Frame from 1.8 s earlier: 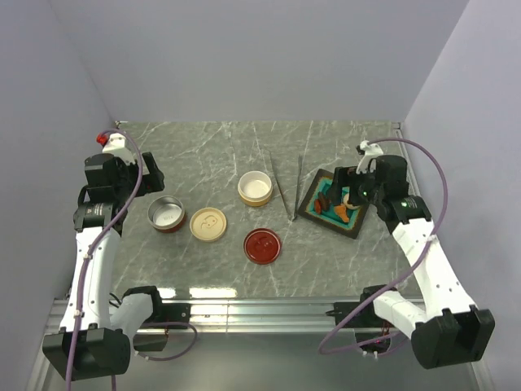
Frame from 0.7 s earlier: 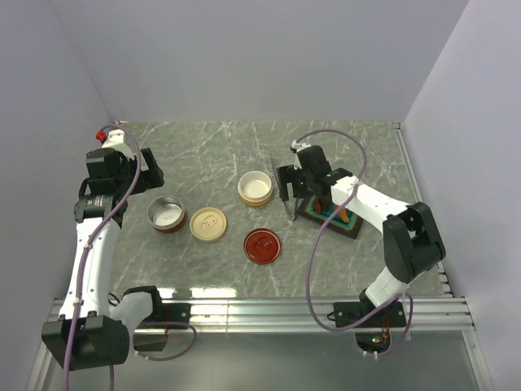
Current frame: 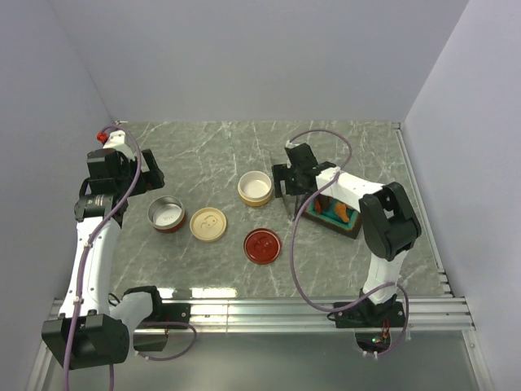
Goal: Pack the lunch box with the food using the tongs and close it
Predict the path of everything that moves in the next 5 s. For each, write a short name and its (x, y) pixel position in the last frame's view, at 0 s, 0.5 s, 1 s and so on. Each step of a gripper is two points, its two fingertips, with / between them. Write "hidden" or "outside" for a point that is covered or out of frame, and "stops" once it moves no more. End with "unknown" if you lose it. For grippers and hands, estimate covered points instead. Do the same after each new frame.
metal tongs: (288, 185) (288, 185) (288, 185) (289, 184) (291, 169) (327, 174) (364, 180) (366, 201) (316, 212) (289, 217) (288, 217)
robot's left gripper: (133, 181)/(162, 174) (134, 181)/(163, 174) (135, 180)/(164, 173) (136, 180)/(164, 173) (141, 177)/(169, 172) (156, 171)/(182, 173) (167, 174)/(189, 181) (175, 178)/(195, 190) (226, 182)/(234, 216) (261, 197)/(264, 230) (266, 206)/(268, 227)
robot's right gripper: (277, 195)/(299, 192) (279, 195)/(302, 193) (279, 191)/(300, 190) (281, 188)/(296, 187) (284, 180)/(297, 178) (291, 171)/(301, 166) (360, 187)/(370, 183) (361, 208)/(367, 205) (296, 218)/(299, 214) (277, 224)/(280, 220) (274, 227)/(275, 223)

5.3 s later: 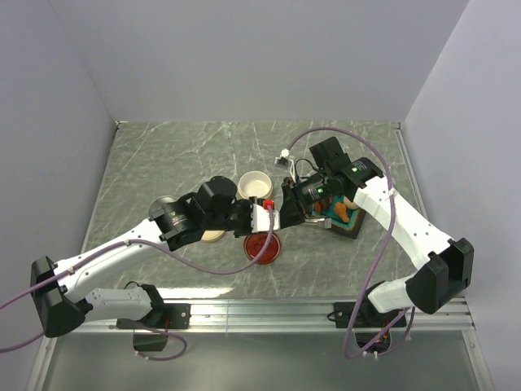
metal tongs: (287, 217) (291, 213) (302, 203) (367, 197) (378, 198) (380, 198) (375, 202) (374, 195) (370, 178) (311, 179) (291, 183)
round cream bun: (352, 200) (352, 200) (352, 200) (352, 200) (352, 200) (352, 200) (352, 200) (352, 190) (343, 171) (282, 176) (262, 182)
robot's left gripper: (268, 214)/(269, 224) (268, 210)/(269, 231) (250, 178)/(259, 210) (210, 164)/(230, 187) (206, 170)/(225, 187) (205, 171)/(224, 188) (205, 171)/(224, 188) (205, 173)/(224, 190) (190, 168)/(211, 177) (158, 166)/(176, 164) (157, 171)/(174, 170)
robot's right gripper: (274, 228)/(275, 224) (274, 229)/(275, 226) (298, 211)/(300, 208) (361, 203)/(369, 201) (373, 210)/(387, 207) (374, 204)/(390, 202) (370, 210)/(385, 207) (371, 212)/(380, 210) (367, 184)/(375, 182) (303, 185)/(309, 181) (282, 190)/(287, 186)

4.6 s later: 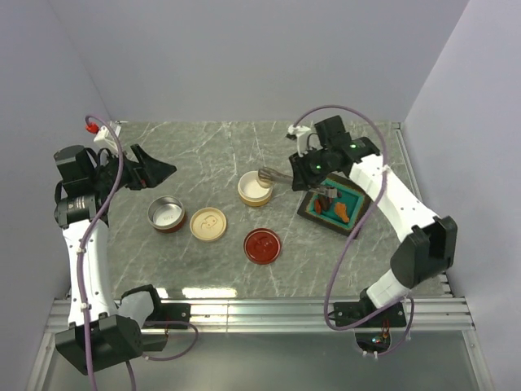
metal tongs: (296, 182) (289, 183) (282, 184) (283, 182) (326, 180) (362, 204) (366, 212) (365, 213) (365, 208) (320, 186) (241, 179)
round cream bun: (265, 179) (261, 183) (256, 186) stops
orange fried chicken piece: (341, 212) (341, 212) (341, 212) (341, 212) (341, 212) (341, 212) (341, 212) (342, 211) (342, 207) (291, 182) (211, 175)
robot's left gripper: (156, 168)/(174, 167) (157, 171)/(174, 170) (154, 171)/(172, 170) (153, 172)/(171, 169) (151, 168)/(170, 167) (151, 167)/(170, 166) (151, 167)/(169, 166) (150, 167)/(169, 166) (149, 167)/(168, 166) (148, 165)/(167, 164) (131, 161)/(147, 154)
robot's right gripper: (294, 188)/(299, 184) (281, 189)/(287, 185) (279, 192)/(286, 186) (276, 193)/(287, 185) (327, 179)/(340, 172) (359, 216)/(372, 211) (361, 222)/(374, 217) (360, 221)/(372, 217) (362, 222)/(371, 219) (325, 192)/(333, 189) (240, 184)/(245, 179)

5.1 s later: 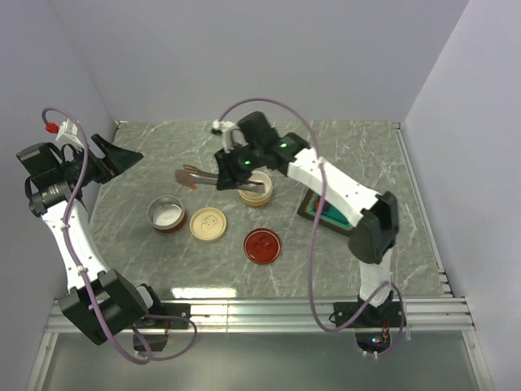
metal tongs: (217, 180) (186, 200) (185, 209) (187, 213) (186, 213) (185, 204) (234, 176) (320, 170) (349, 197) (347, 202) (346, 209)
orange fried chicken piece: (187, 178) (161, 200) (162, 208) (163, 214) (161, 216) stops
robot's left gripper: (127, 163)/(141, 154) (119, 165)/(134, 155) (118, 165)/(134, 156) (118, 165)/(134, 157) (118, 165)/(134, 157) (118, 165)/(134, 156) (116, 160)/(132, 153) stops
robot's right gripper: (218, 187)/(223, 182) (185, 209)/(191, 203) (184, 215)/(190, 210) (189, 223)/(194, 218) (187, 225)/(195, 218) (184, 220)/(193, 212) (218, 177)/(227, 170) (326, 177)/(336, 172) (343, 208)/(353, 204) (341, 208)/(350, 205) (342, 216)/(349, 214)

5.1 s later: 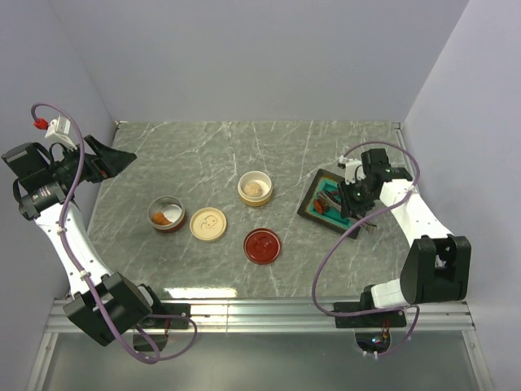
metal tongs: (346, 210) (345, 186) (267, 180) (195, 198) (191, 207) (193, 211) (193, 210) (189, 205) (235, 166) (327, 183) (338, 208)
dark brown spiky food piece: (323, 202) (321, 177) (237, 174) (167, 197) (165, 206) (168, 212) stops
robot's right gripper: (343, 216)/(349, 214) (341, 192)/(347, 190) (263, 186)/(268, 183) (198, 205)/(203, 200) (192, 213)/(196, 209) (194, 219)/(198, 215) (192, 220)/(199, 213) (189, 214)/(196, 207) (226, 176)/(234, 169) (324, 186)/(333, 184) (334, 216)/(343, 214)

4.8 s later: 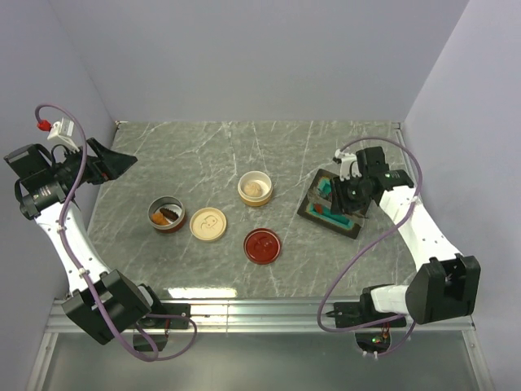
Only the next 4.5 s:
metal tongs: (336, 204) (341, 212) (342, 213) (341, 205) (287, 188) (236, 191) (196, 200) stops
reddish-brown sausage: (317, 206) (317, 206) (318, 205) (317, 195) (257, 180) (207, 188) (170, 201) (173, 200) (173, 202) (173, 205)
robot's right gripper: (332, 212)/(340, 209) (336, 219)/(345, 217) (337, 220)/(344, 218) (339, 212)/(345, 210) (292, 189)/(297, 186) (210, 197)/(214, 192) (199, 207)/(203, 203) (199, 209)/(203, 203) (199, 209)/(203, 203) (198, 214)/(205, 205)

